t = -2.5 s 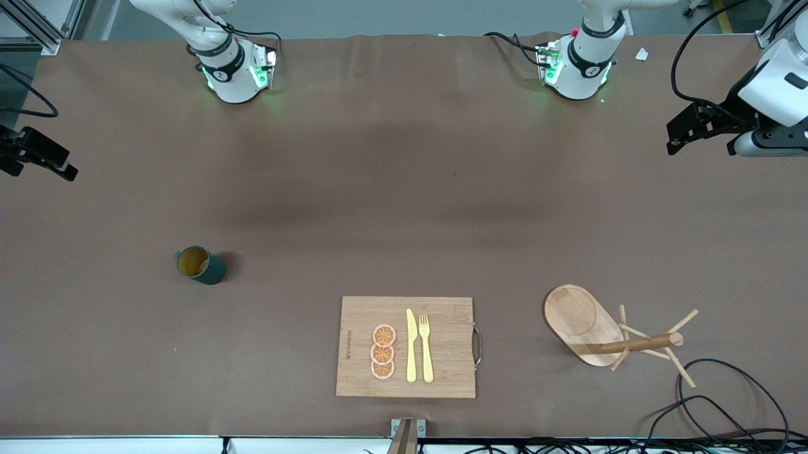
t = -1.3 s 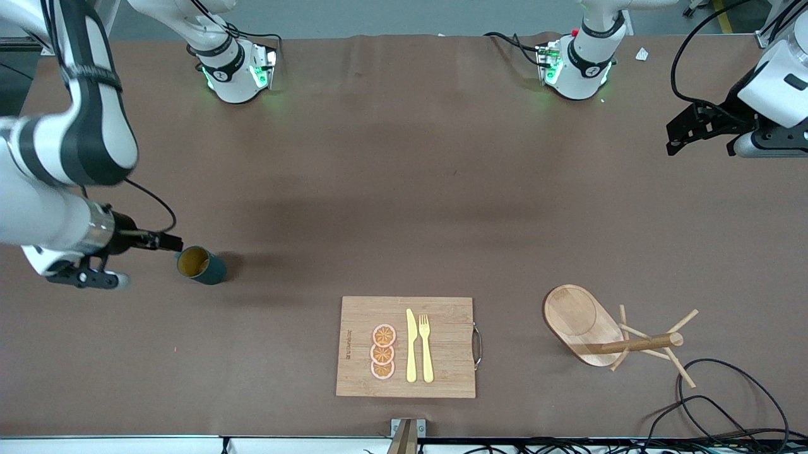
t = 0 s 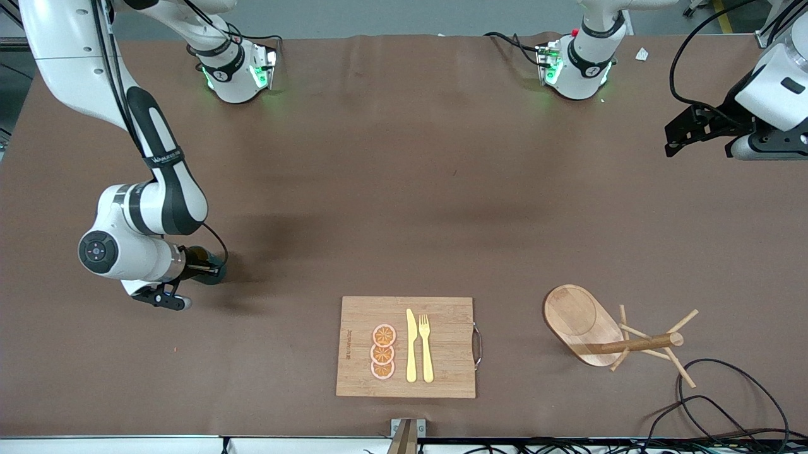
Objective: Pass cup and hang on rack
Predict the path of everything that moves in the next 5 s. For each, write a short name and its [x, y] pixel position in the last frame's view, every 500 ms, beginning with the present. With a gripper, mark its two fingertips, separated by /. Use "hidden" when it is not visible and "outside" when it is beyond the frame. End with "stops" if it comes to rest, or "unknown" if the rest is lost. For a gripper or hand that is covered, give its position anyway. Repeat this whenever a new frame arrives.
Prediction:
dark teal mug: [201, 265] [223, 264] [255, 260] hidden hidden hidden hidden [413, 242] stops
robot's left gripper: [669, 153]/[724, 153] [666, 152]/[721, 152] [667, 152]/[723, 152] [667, 152]/[723, 152] [667, 152]/[723, 152] [666, 154]/[721, 154] [646, 158]/[700, 160] [563, 160]/[614, 155] [474, 182]/[519, 167] [424, 204]/[462, 187] [405, 203]/[442, 188]
robot's right gripper: [207, 267]/[214, 268] [219, 269]/[221, 270] [312, 251]/[314, 251] [391, 253]/[393, 253] [424, 245]/[425, 246] [418, 244]/[429, 249] [383, 251]/[414, 269] [247, 267]/[286, 284] [116, 278]/[163, 284] [50, 248]/[103, 254] [38, 211]/[90, 216]

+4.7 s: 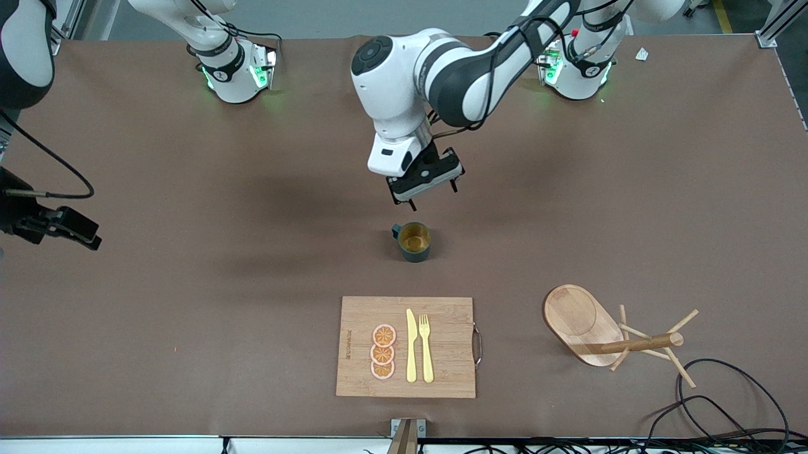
robot's left gripper: [415, 207]/[452, 190] [399, 202]/[434, 188] [403, 207]/[436, 197] [410, 213]/[444, 210] [409, 225]/[443, 226] [406, 226]/[440, 227] [397, 223]/[431, 224] [384, 226]/[419, 224] [382, 228]/[415, 219] [383, 236]/[414, 222] [385, 239]/[414, 224]
robot's right gripper: [41, 237]/[94, 243] [35, 197]/[88, 203] [37, 182]/[89, 187] [31, 181]/[85, 186] [26, 180]/[80, 185] [23, 180]/[76, 185] [23, 180]/[76, 185] [21, 179]/[75, 185] [18, 178]/[72, 183] stops

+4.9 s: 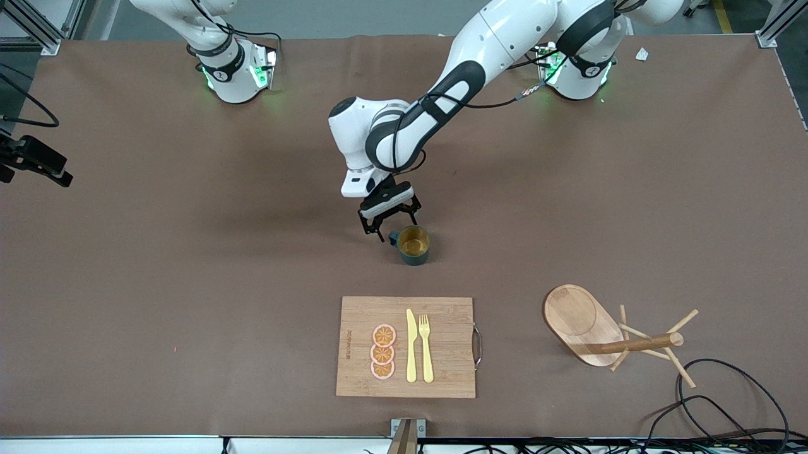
dark teal mug: [413, 245] [413, 244] [416, 243] [423, 245] [431, 249] [476, 274] [523, 292] [548, 302] [564, 310] [581, 318] [599, 316]
robot's left gripper: [384, 239]/[414, 224] [393, 240]/[421, 223] [400, 237]/[419, 224] [406, 234]/[413, 230] [411, 236]/[417, 231] [458, 256]/[465, 251] [511, 278]/[516, 271] [561, 298]/[562, 288] [584, 312]/[582, 301] [582, 315]/[580, 304] [605, 313]/[603, 302]

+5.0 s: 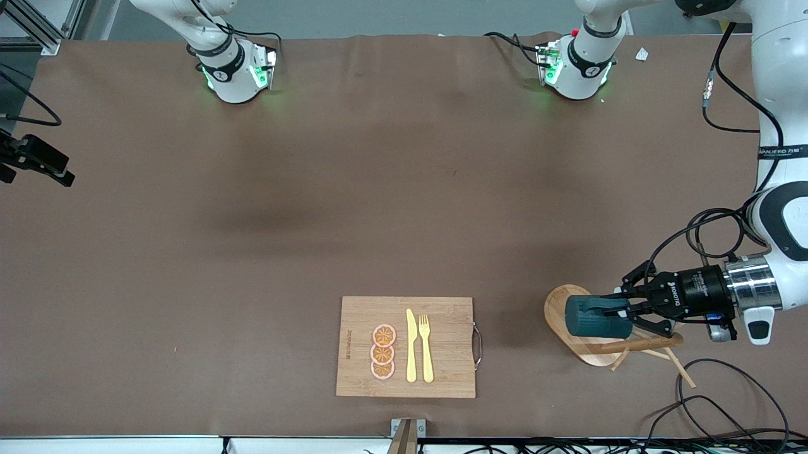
dark teal mug: [598, 317] [604, 315] [611, 316] [617, 317] [623, 317] [627, 317] [626, 317] [627, 317] [627, 321] [623, 328] [620, 334]
robot's left gripper: [604, 312]/[602, 302] [611, 311]/[609, 301] [616, 309]/[614, 300] [627, 311]/[625, 302] [634, 311]/[631, 301] [639, 309]/[636, 300] [637, 310]/[634, 300] [640, 311]/[637, 302] [641, 313]/[636, 299] [651, 325]/[637, 286] [647, 284]/[651, 253]

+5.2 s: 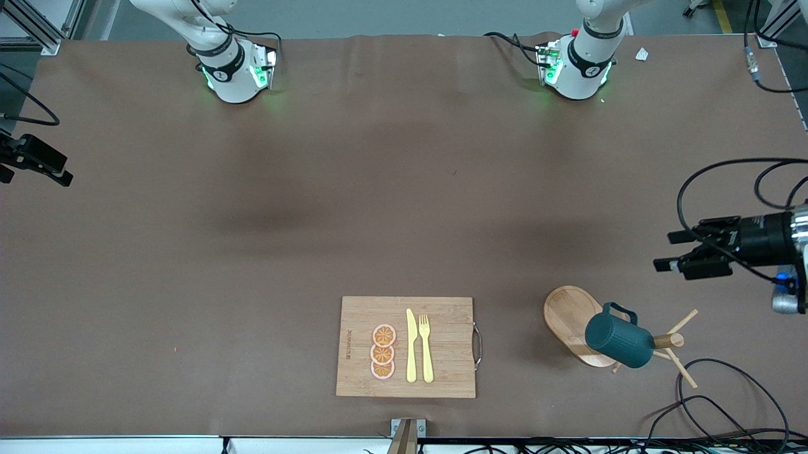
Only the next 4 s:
robot's left gripper: [658, 264]/[671, 239] [715, 215]/[756, 206] [730, 187]/[783, 183] [719, 184]/[776, 185] [705, 155]/[766, 157] [695, 143]/[751, 144] [678, 141]/[733, 139] [667, 140]/[722, 139] [675, 142]/[732, 142]

